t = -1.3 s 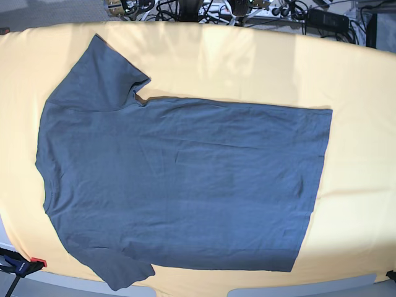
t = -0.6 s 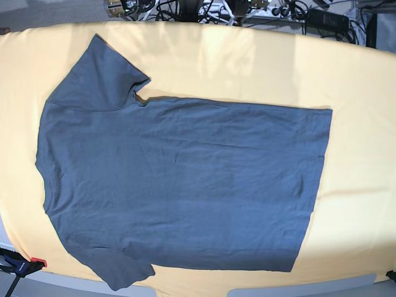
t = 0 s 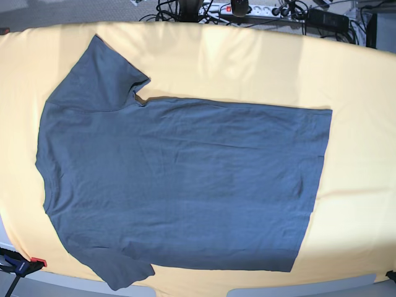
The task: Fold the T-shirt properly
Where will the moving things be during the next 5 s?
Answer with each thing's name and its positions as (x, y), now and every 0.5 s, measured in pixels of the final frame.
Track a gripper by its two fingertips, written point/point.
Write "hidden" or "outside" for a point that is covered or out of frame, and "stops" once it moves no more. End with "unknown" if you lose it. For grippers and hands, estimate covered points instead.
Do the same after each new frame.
robot's left gripper: outside outside outside (326, 20)/(326, 20) (348, 71)/(348, 71) (329, 105)/(329, 105) (344, 121)/(340, 101) (332, 114)/(332, 96) (311, 128)/(310, 111) (315, 132)/(315, 131) (313, 133)/(313, 132)
robot's right gripper: outside outside outside (61, 4)/(60, 5) (45, 49)/(44, 50) (60, 81)/(59, 82) (60, 81)/(59, 82) (59, 81)/(59, 82) (59, 80)/(58, 81) (76, 70)/(56, 87) (71, 91)/(53, 106)

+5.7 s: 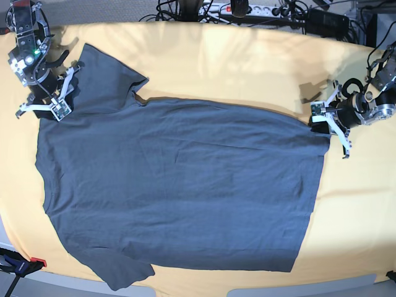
blue T-shirt: (171, 178) (171, 178) (170, 176) (171, 171) (171, 156) (168, 139) (162, 147) (162, 155) (166, 163) (168, 167) (169, 167)
robot's left gripper: (313, 133)/(313, 132) (317, 136)/(317, 135) (314, 141)/(314, 139) (323, 130)/(323, 129) (321, 101)/(321, 99) (305, 78)/(305, 77) (327, 109)/(327, 108) (314, 138)/(313, 136) (313, 152)/(313, 150) (305, 158)/(304, 157) (313, 189)/(304, 163)
robot's right gripper: (74, 98)/(63, 107) (62, 99)/(62, 99) (48, 98)/(47, 99) (48, 95)/(47, 96) (44, 65)/(43, 66) (44, 39)/(43, 40) (40, 69)/(39, 70) (49, 119)/(48, 120) (47, 152)/(47, 153) (57, 168)/(56, 169) (57, 172)/(36, 187)

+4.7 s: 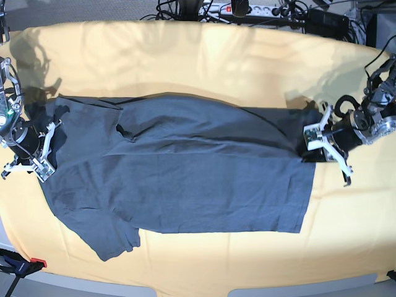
blue T-shirt: (169, 167) (169, 168) (169, 168) (170, 168) (170, 168) (170, 168) (169, 168) (169, 169) (169, 169) (172, 163) (176, 153)
robot's left gripper: (304, 165)/(304, 163) (312, 160)/(309, 130) (317, 118)/(320, 90) (323, 130)/(325, 104) (310, 136)/(309, 112) (309, 132)/(309, 130) (310, 133)/(310, 131) (311, 133)/(310, 131) (311, 133)/(310, 131) (319, 131)/(319, 129) (328, 108)/(328, 106)
robot's right gripper: (56, 172)/(55, 172) (67, 160)/(48, 178) (87, 146)/(69, 167) (54, 157)/(36, 176) (53, 155)/(34, 174) (52, 153)/(33, 171) (65, 98)/(52, 121) (49, 101)/(34, 123) (38, 113)/(36, 115) (35, 117)/(33, 119) (45, 95)/(44, 97)

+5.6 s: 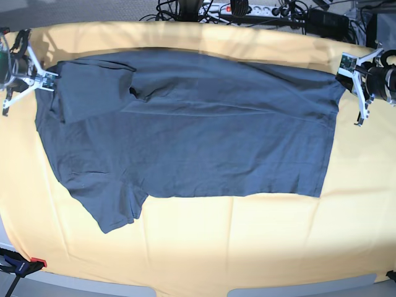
blue T-shirt: (179, 127) (176, 111) (174, 110) (174, 110) (174, 110) (174, 110) (174, 110) (175, 110) (176, 110) stops
robot's left gripper: (337, 83)/(337, 81) (330, 55)/(331, 53) (327, 53)/(328, 51) (324, 59)/(329, 44) (330, 109)/(328, 84) (368, 178)/(357, 174) (308, 175)/(297, 174) (298, 164)/(296, 164) (305, 170)/(304, 170) (302, 179)/(302, 179) (302, 178)/(302, 178)
robot's right gripper: (35, 73)/(34, 76) (34, 49)/(33, 52) (30, 52)/(29, 55) (32, 45)/(26, 63) (29, 69)/(20, 91) (6, 114)/outside (8, 120)/outside (12, 164)/outside outside (11, 207)/outside (64, 189)/(51, 185)

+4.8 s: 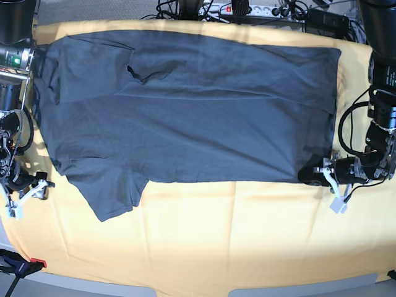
blue T-shirt: (178, 111) (178, 111) (179, 111) (179, 111) (179, 112) (179, 113) (178, 130) (176, 148) (175, 146) (176, 141) (174, 131)
robot's left gripper: (302, 179)/(302, 179) (302, 178)/(302, 178) (302, 178)/(302, 178) (302, 179)/(302, 179) (302, 179)/(302, 179) (302, 179)/(302, 179) (308, 194)/(307, 194) (298, 223)/(297, 223) (300, 206)/(300, 206) (292, 203)/(292, 202) (315, 160)/(315, 160)
robot's right gripper: (51, 199)/(35, 196) (77, 190)/(64, 187) (87, 188)/(78, 186) (90, 189)/(77, 186) (94, 187)/(82, 184) (86, 201)/(85, 200) (74, 223)/(73, 223) (85, 236)/(84, 236) (73, 225)/(72, 225) (61, 199)/(60, 200) (53, 191)/(52, 191)

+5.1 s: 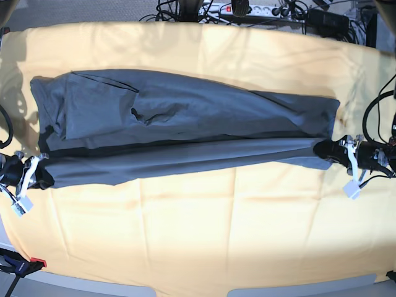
blue T-shirt: (173, 129) (172, 122) (172, 117) (173, 116) (173, 116) (173, 115) (173, 114) (174, 114) stops
robot's left gripper: (318, 153)/(317, 153) (328, 135)/(327, 134) (328, 116)/(321, 106) (328, 117)/(318, 105) (325, 117)/(316, 105) (324, 117)/(315, 105) (328, 138)/(318, 126) (334, 158)/(324, 145) (347, 173)/(335, 161) outside (392, 147)/(382, 147)
robot's right gripper: (54, 187)/(54, 187) (58, 164)/(57, 165) (65, 152)/(52, 160) (92, 162)/(78, 171) (89, 161)/(72, 168) (98, 170)/(97, 171) (101, 152)/(100, 154) (82, 115)/(81, 117) (78, 95)/(69, 112) (72, 144)/(72, 144) (88, 114)/(87, 114)

